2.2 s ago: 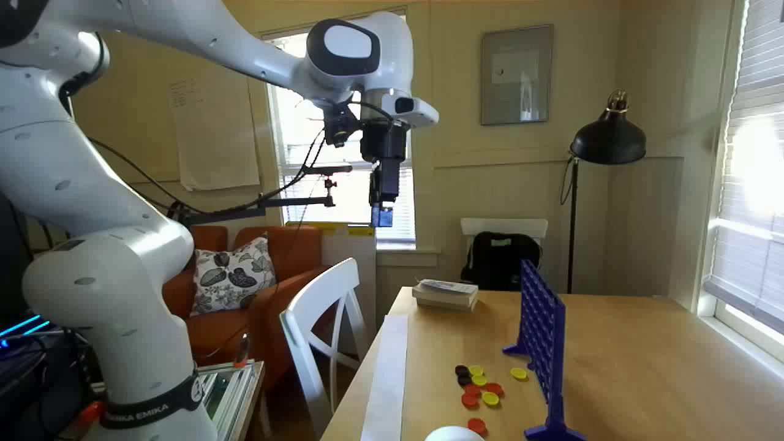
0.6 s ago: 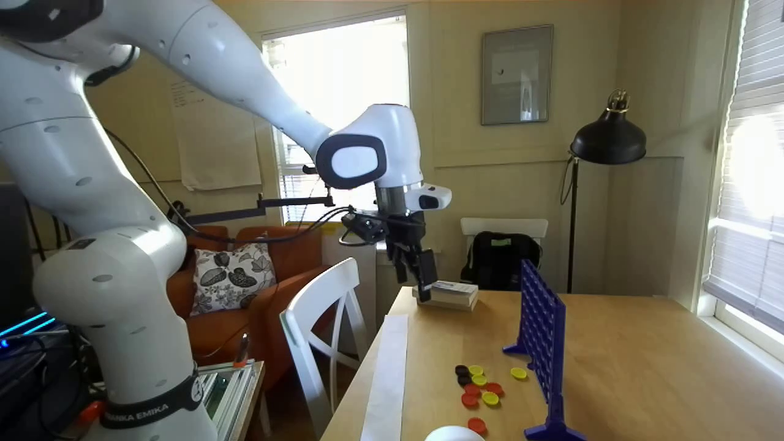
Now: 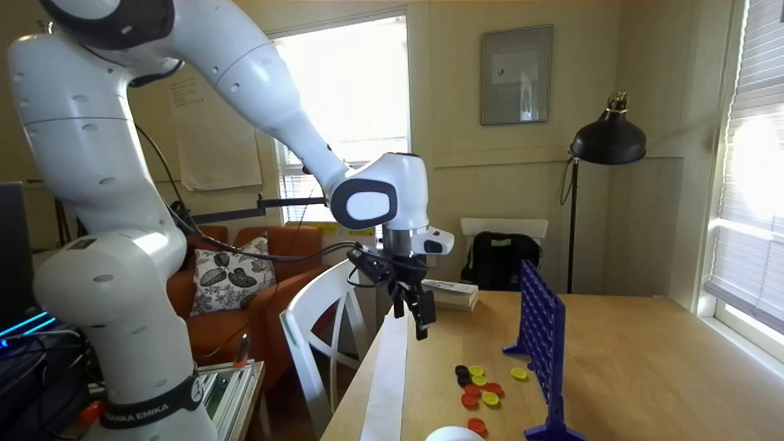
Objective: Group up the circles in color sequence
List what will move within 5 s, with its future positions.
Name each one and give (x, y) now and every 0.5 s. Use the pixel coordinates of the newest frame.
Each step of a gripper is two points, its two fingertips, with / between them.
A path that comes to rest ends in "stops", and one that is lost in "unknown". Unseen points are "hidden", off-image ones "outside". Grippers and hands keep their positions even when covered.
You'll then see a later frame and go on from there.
gripper: (422, 337)/(401, 318) (428, 334)/(407, 315) (434, 343)/(413, 325) (448, 358)/(427, 338) (454, 380)/(443, 368) (461, 387)/(460, 387) (468, 392)/(467, 392) (465, 392)/(465, 392) (468, 397)/(468, 397) (470, 397)/(470, 397) (469, 413)/(469, 413)

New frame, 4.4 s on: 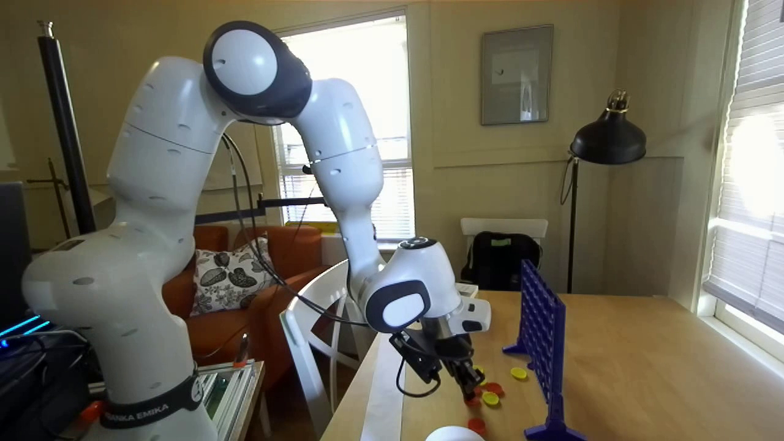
red disc: (472, 401) (470, 408) (468, 415) (467, 420) stops
red disc: (474, 391) (474, 391) (474, 391) (474, 391) (474, 391) (474, 391) (475, 391) (475, 394) (472, 406) (469, 410) (467, 413)
gripper: (470, 396)/(470, 396) (470, 408)/(470, 408) (467, 415)/(467, 415) (466, 389)/(466, 389) (467, 385)/(467, 385) (472, 384)/(472, 384) (475, 383)/(474, 383) (473, 385)/(473, 385) (471, 401)/(471, 401) (469, 409)/(468, 408) (480, 378)/(479, 378)

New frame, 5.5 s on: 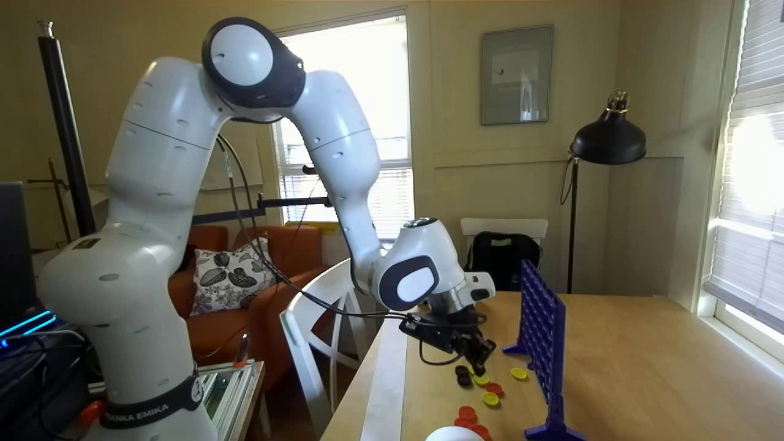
red disc: (467, 413) (467, 413) (467, 413) (467, 413) (467, 413) (467, 413) (467, 415) (471, 422) (475, 429) stops
red disc: (492, 390) (492, 390) (492, 390) (492, 390) (491, 390) (481, 392) (469, 400) (464, 411) (466, 419) stops
gripper: (481, 372)/(481, 372) (488, 379)/(488, 379) (495, 379)/(494, 379) (494, 383)/(494, 383) (492, 384)/(492, 384) (482, 387)/(481, 387) (468, 392)/(468, 392) (464, 406)/(464, 406) (466, 412)/(466, 412) (472, 389)/(471, 389) (483, 382)/(483, 382)

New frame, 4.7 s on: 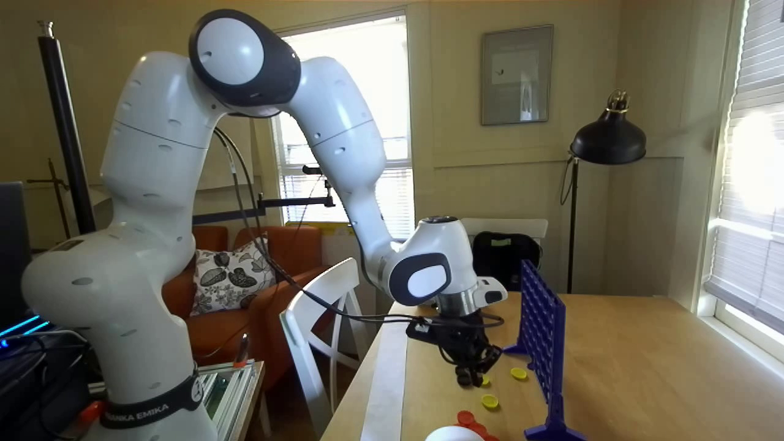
yellow disc: (490, 402) (490, 402) (491, 402) (493, 402) (495, 397) (496, 390) (496, 386) stops
gripper: (479, 383)/(478, 383) (485, 387)/(485, 386) (489, 399)/(489, 399) (494, 401)/(494, 401) (496, 396)/(496, 396) (497, 387)/(496, 386) (494, 380)/(494, 380) (485, 371)/(485, 371) (481, 372)/(481, 372) (482, 371)/(482, 371) (487, 369)/(487, 369)

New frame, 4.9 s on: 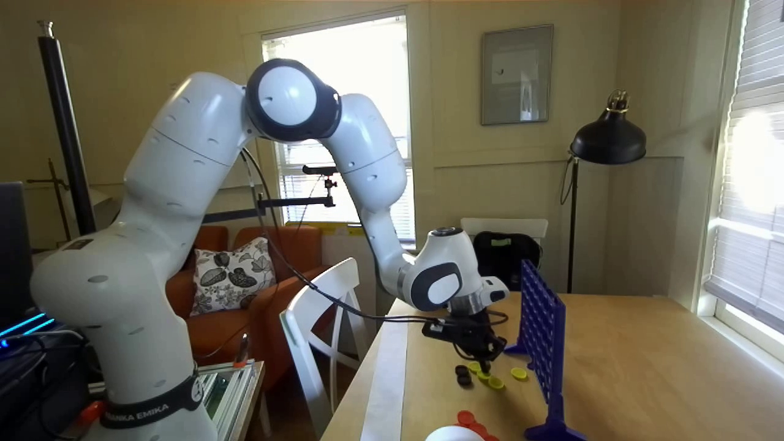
gripper: (486, 369)/(486, 369) (494, 369)/(494, 369) (496, 367)/(496, 367) (504, 366)/(503, 366) (507, 368)/(507, 368) (509, 369)/(509, 369) (512, 366)/(511, 366) (519, 368)/(519, 368) (521, 368)/(521, 368) (518, 368)/(518, 368) (510, 369)/(510, 369)

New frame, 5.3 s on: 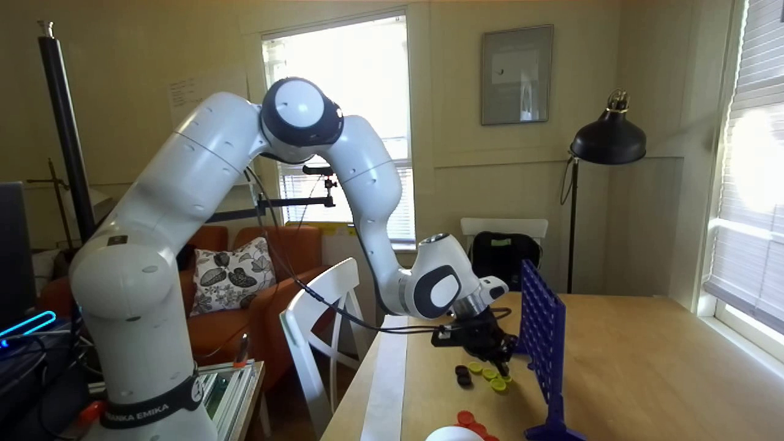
yellow disc: (475, 367) (475, 367) (475, 367) (475, 367) (475, 367) (476, 367) (477, 367) (481, 367) (489, 369) (496, 372) (497, 372)
gripper: (505, 372)/(505, 372) (506, 357)/(506, 357) (487, 358)/(487, 358) (473, 358)/(473, 358) (472, 360)/(471, 360) (471, 361)/(471, 361) (472, 363)/(472, 363) (477, 363)/(477, 363) (485, 363)/(485, 363) (495, 368)/(495, 368) (492, 360)/(492, 360)

